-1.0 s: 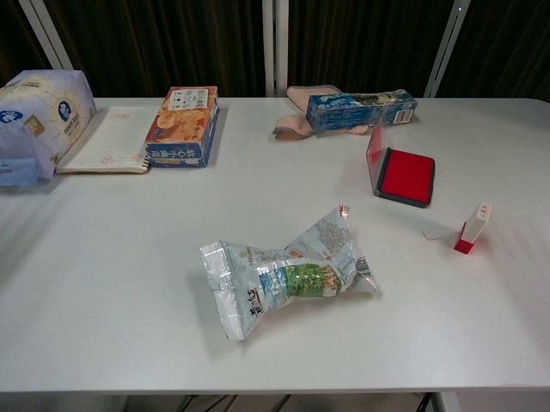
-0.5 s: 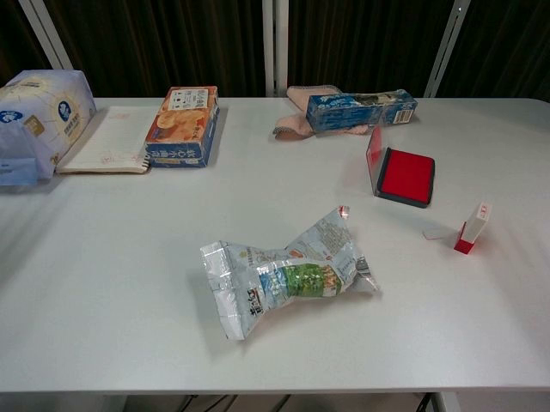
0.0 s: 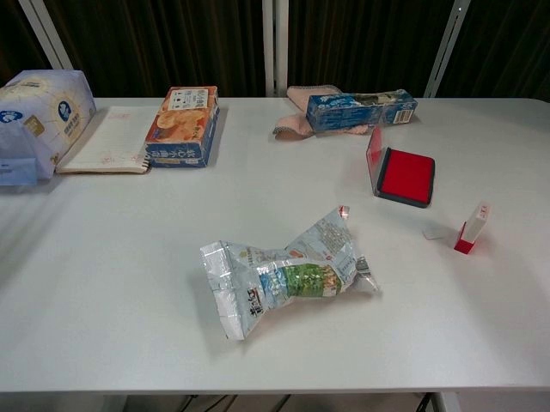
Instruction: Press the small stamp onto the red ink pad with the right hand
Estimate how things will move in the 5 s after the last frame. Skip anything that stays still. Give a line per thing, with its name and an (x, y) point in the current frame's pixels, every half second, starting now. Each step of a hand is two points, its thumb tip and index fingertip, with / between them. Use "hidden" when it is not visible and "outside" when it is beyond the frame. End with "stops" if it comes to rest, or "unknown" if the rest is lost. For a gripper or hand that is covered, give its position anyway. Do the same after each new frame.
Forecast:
small white and red stamp: (473, 228) (473, 228) (473, 228) (473, 228) (471, 227) (469, 227) (470, 209) (474, 162) (441, 154) (426, 165) (417, 163)
right robot hand: outside (519, 214)/(435, 161) (499, 223)/(447, 189) (484, 227)/(454, 208) (481, 227)/(466, 214) (479, 227)/(467, 215) (478, 214)/(469, 199) (480, 162)/(475, 148) (442, 153)/(437, 140) (426, 165)/(423, 151) (416, 163)/(412, 149)

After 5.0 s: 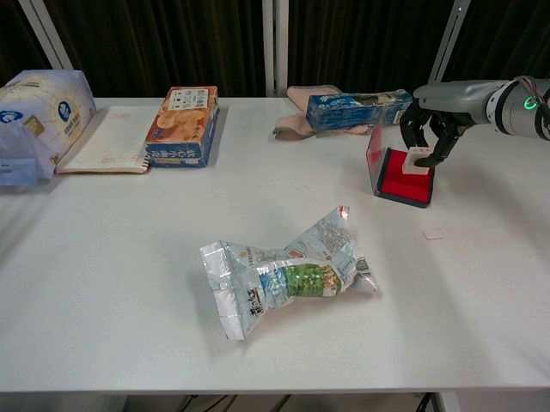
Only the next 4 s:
small white and red stamp: (417, 163) (413, 165) (412, 164) (435, 152) (472, 205) (461, 215) stops
right robot hand: (416, 163)/(412, 149) (412, 166)/(407, 152) (410, 166)/(405, 151) (433, 152)/(428, 137) (473, 204)/(465, 190) (462, 215)/(455, 201) (466, 216)/(457, 203) (467, 214)/(443, 202) (486, 202)/(432, 162)

